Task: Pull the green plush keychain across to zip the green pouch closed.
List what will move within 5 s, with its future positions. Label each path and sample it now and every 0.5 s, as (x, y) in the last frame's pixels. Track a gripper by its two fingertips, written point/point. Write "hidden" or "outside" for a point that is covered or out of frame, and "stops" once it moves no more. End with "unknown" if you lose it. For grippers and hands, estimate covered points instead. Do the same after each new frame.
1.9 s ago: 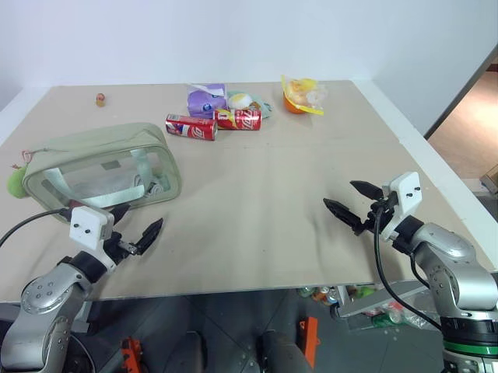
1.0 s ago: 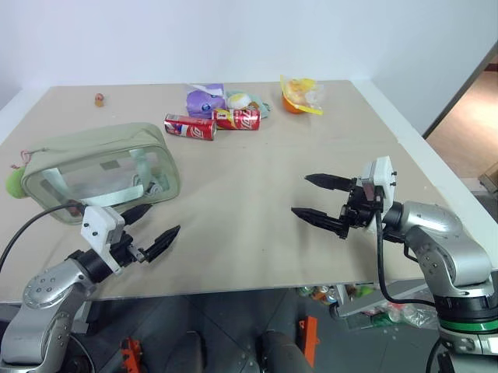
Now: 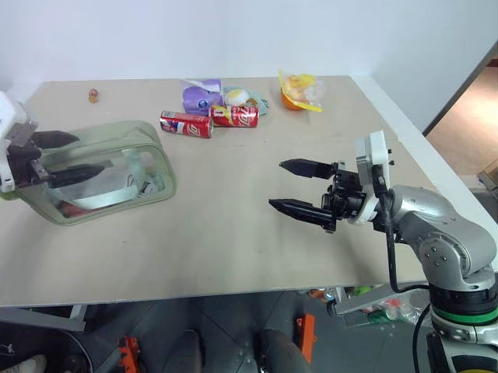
green pouch with clear window: (97, 171) (97, 171) (192, 166) (232, 167) (233, 174) (237, 174) (237, 176) stops
green plush ring keychain: (12, 185) (9, 180) (116, 161) (160, 163) (159, 167) (166, 164) (167, 160) (169, 157) (169, 146) (181, 93) (249, 138)
left gripper: (79, 139)/(105, 167) (84, 152)/(100, 162) (185, 145)/(195, 155) (227, 151)/(237, 162) (229, 134)/(244, 164) (138, 145)/(167, 162) (146, 148)/(170, 165) (157, 153)/(175, 167) (162, 145)/(164, 148) (173, 91)/(177, 96) (243, 131)/(245, 138)
right gripper: (279, 164)/(268, 200) (282, 165)/(268, 200) (293, 159)/(278, 194) (300, 159)/(282, 192) (309, 146)/(287, 178) (292, 151)/(278, 171) (291, 161)/(280, 174) (290, 170)/(283, 178) (294, 176)/(288, 183) stops

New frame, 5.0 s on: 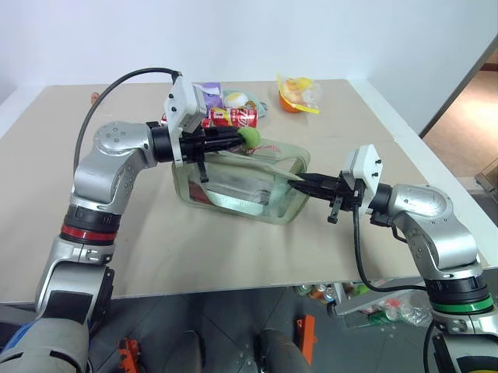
green pouch with clear window: (240, 176) (240, 176) (240, 176) (240, 176) (241, 176) (248, 177) (252, 178) (253, 178) (254, 177) (254, 175) (255, 169)
green plush ring keychain: (249, 138) (254, 144) (250, 143) (249, 143) (250, 140) (254, 138) (258, 139) (261, 137) (264, 135) (284, 121) (343, 134)
left gripper: (243, 131)/(245, 138) (221, 128)/(230, 157) (179, 142)/(195, 163) (174, 150)/(189, 163) (184, 154)/(192, 161) (188, 159)/(194, 163) (191, 161)/(197, 165) (193, 162)/(199, 165) (195, 159)/(200, 162) stops
right gripper: (294, 175)/(288, 182) (293, 175)/(286, 182) (292, 175)/(285, 182) (291, 175)/(285, 183) (292, 166)/(284, 182) (269, 113)/(253, 150) (256, 128)/(245, 152) (257, 139)/(253, 148) (263, 135)/(260, 140) (286, 118)/(283, 123) (350, 128)/(347, 132)

